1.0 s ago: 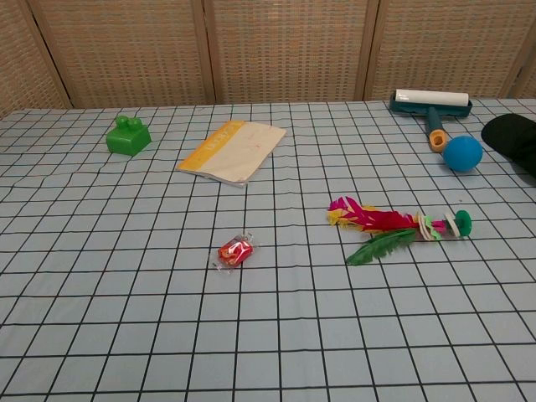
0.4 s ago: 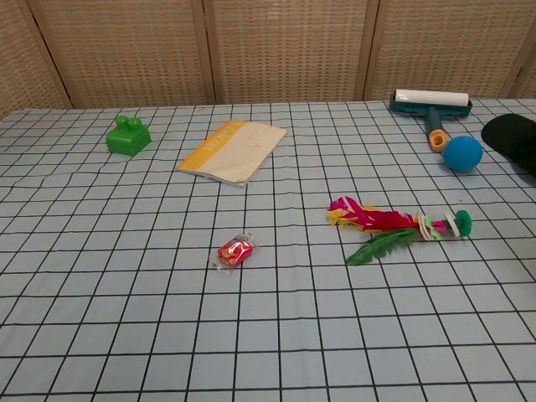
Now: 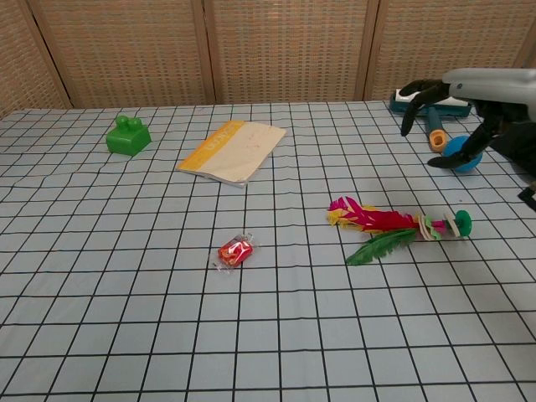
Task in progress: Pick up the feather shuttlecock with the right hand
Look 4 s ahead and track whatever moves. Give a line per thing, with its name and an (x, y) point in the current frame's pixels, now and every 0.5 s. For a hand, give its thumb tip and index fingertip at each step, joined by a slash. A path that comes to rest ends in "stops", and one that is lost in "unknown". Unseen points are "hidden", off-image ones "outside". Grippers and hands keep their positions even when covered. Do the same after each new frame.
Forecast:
colorful feather shuttlecock: (395, 227) (395, 227) (395, 227) (392, 224) (358, 189) (322, 146) (325, 150) (328, 154) (330, 157)
right robot hand: (428, 163)/(404, 135) (363, 194)/(353, 187) (354, 204)/(347, 200) (351, 203)/(347, 197) (335, 151)/(333, 144) (348, 117)/(349, 100) outside outside outside

